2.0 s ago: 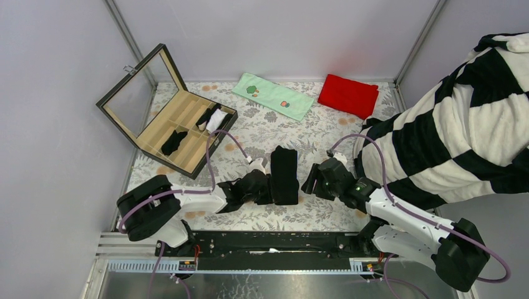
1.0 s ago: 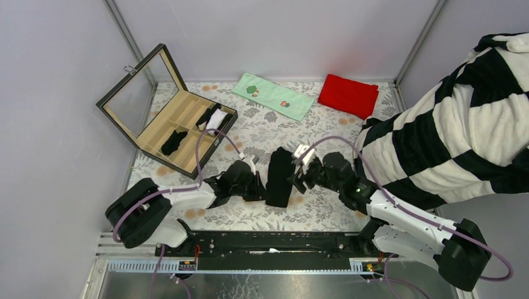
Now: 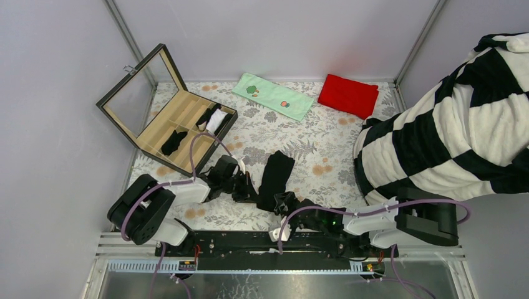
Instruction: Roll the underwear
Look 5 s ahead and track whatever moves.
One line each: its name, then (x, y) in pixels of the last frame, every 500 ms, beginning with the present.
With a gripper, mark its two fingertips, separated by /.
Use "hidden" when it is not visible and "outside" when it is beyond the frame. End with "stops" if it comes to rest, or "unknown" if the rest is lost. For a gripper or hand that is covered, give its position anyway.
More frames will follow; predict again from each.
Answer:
black underwear: (275, 181) (275, 181) (274, 182) (280, 185) (282, 186) (284, 186) (286, 185) (287, 185) (289, 186) (291, 187) (294, 189)
robot's left gripper: (261, 199)/(261, 199) (261, 200)/(261, 200) (259, 200)/(260, 199) (256, 184)/(266, 183) (263, 194)/(271, 195) (265, 194)/(271, 196) (272, 176)/(277, 177) (276, 195)/(280, 196) (275, 200)/(279, 200) (266, 187)/(275, 187) (265, 179)/(275, 180)
robot's right gripper: (280, 212)/(274, 196) (275, 209)/(270, 198) (272, 206)/(272, 206) (274, 210)/(274, 210) (277, 211)/(277, 211) (280, 205)/(280, 205) (283, 204)/(283, 204) (285, 204)/(285, 204) (288, 205)/(288, 205) (289, 206)/(289, 206) (293, 205)/(293, 205)

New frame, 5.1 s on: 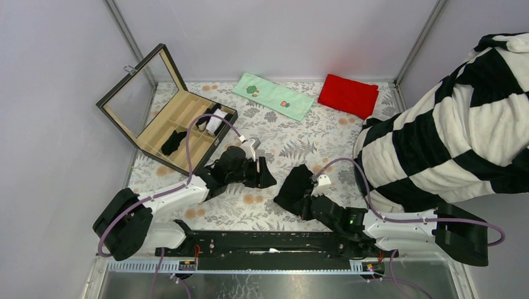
black underwear: (294, 190) (295, 188) (295, 188) (293, 188) (290, 188) (274, 189) (268, 189) (268, 189) (267, 189) (265, 195) (267, 202)
robot's left gripper: (267, 180)/(277, 181) (274, 188)/(284, 190) (273, 191)/(285, 194) (280, 191)/(284, 191) (279, 195)/(279, 195) (262, 199)/(262, 199) (256, 201)/(256, 201) (257, 202)/(257, 202) (257, 201)/(257, 201) (246, 194)/(255, 191) (245, 194)/(255, 191)
robot's right gripper: (295, 204)/(295, 204) (296, 202)/(296, 202) (294, 201)/(294, 201) (294, 201)/(294, 201) (293, 201)/(301, 201) (292, 192)/(300, 188) (272, 220)/(271, 204) (275, 217)/(270, 204) (274, 207)/(272, 205) (269, 212)/(269, 212) (269, 219)/(269, 219)

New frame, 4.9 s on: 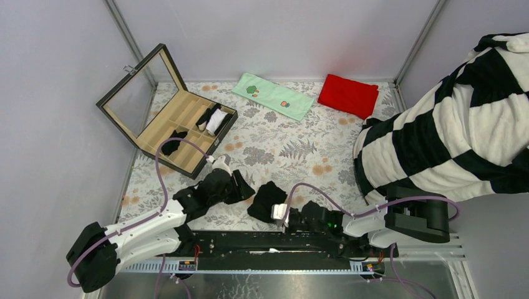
black underwear: (267, 202) (269, 202) (271, 202) (271, 198) (273, 196) stops
robot's left gripper: (245, 193)/(254, 191) (246, 196)/(256, 194) (246, 193)/(256, 191) (253, 193)/(264, 192) (254, 196)/(265, 195) (259, 194)/(263, 194) (260, 194)/(264, 194) (261, 193)/(265, 193) (263, 193)/(266, 193) (263, 193)/(266, 193) (257, 190)/(264, 190)
robot's right gripper: (270, 219)/(270, 219) (269, 214)/(269, 214) (275, 211)/(275, 211) (278, 206)/(278, 206) (278, 203)/(278, 203) (278, 204)/(278, 204) (277, 201)/(290, 202) (281, 198)/(290, 183) (281, 216)/(274, 201) (281, 207)/(274, 196) (279, 203)/(279, 203)

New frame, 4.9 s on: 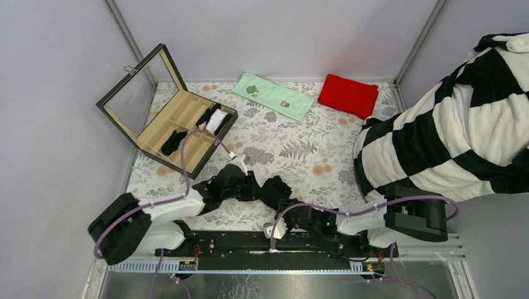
black underwear: (275, 192) (274, 198) (276, 196) (277, 194) (274, 193) (272, 193) (271, 193) (272, 191) (260, 169) (247, 172) (250, 182)
robot's left gripper: (260, 192)/(265, 192) (249, 179)/(260, 177) (250, 185)/(262, 183) (255, 190)/(269, 186) (262, 195)/(275, 190) (263, 196)/(273, 191) (270, 193)/(273, 192) (272, 189)/(273, 189) (264, 169)/(266, 171) (246, 176)/(247, 180) (244, 203)/(243, 206)
robot's right gripper: (279, 202)/(279, 202) (277, 207)/(277, 207) (278, 204)/(278, 204) (278, 201)/(278, 201) (274, 201)/(274, 201) (273, 201)/(273, 201) (270, 202)/(271, 201) (268, 205)/(277, 193) (274, 199)/(287, 182) (266, 199)/(275, 173) (255, 201)/(259, 169)

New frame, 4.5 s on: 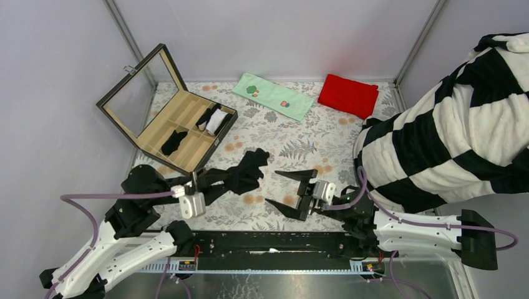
black underwear: (246, 172) (251, 182) (255, 189) (256, 174) (255, 174) (254, 174) (254, 173) (255, 172) (257, 172) (258, 173) (259, 176)
robot's left gripper: (246, 178)/(247, 181) (244, 203)/(243, 207) (253, 188)/(253, 192) (254, 166)/(255, 170) (254, 164)/(254, 167) (251, 162)/(254, 175) (253, 175)/(253, 175) (256, 172)/(256, 172) (256, 172)/(256, 172) (256, 165)/(257, 180) (257, 168)/(259, 186)
robot's right gripper: (265, 198)/(274, 172) (255, 202)/(258, 170) (254, 206)/(253, 179) (250, 181)/(253, 163) (251, 172)/(253, 163) (251, 176)/(252, 168) (252, 178)/(253, 171) (253, 182)/(256, 167) (258, 173)/(258, 173) (258, 175)/(258, 175) (259, 178)/(259, 178)

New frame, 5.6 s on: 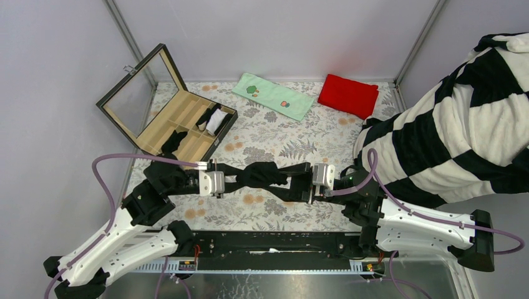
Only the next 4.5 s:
black underwear: (261, 175) (258, 170) (257, 168) (256, 166) (260, 152) (282, 134) (312, 146) (314, 156) (318, 165) (307, 162)
compartment box with glass lid: (168, 113) (168, 113) (168, 113) (168, 113) (168, 113) (168, 113) (168, 113) (169, 114) (196, 125) (218, 135)
small black rolled garment: (174, 142) (174, 142) (174, 142) (174, 142) (174, 142) (174, 142) hidden hidden (231, 158) (231, 158)
white rolled garment: (217, 121) (217, 121) (217, 121) (217, 121) (217, 121) (217, 121) (217, 121) (218, 120) hidden (251, 120)
black rolled garment with beige trim: (207, 116) (207, 116) (207, 116) (207, 116) (207, 116) (207, 116) hidden hidden (226, 119) (241, 121)
robot's left gripper: (259, 176)/(260, 180) (258, 174)/(259, 178) (258, 172)/(259, 175) (258, 170)/(259, 174) (257, 164)/(259, 173) (233, 128)/(254, 141) (206, 136)/(227, 136) (203, 153)/(224, 153) (248, 156)/(267, 156) (261, 121)/(280, 119)
robot's right gripper: (258, 185)/(260, 171) (258, 186)/(261, 167) (255, 185)/(258, 166) (255, 178)/(258, 165) (256, 165)/(256, 165) (303, 110)/(303, 110) (312, 150)/(312, 150) (315, 156)/(315, 156) (318, 164)/(318, 164) (316, 167)/(316, 167)

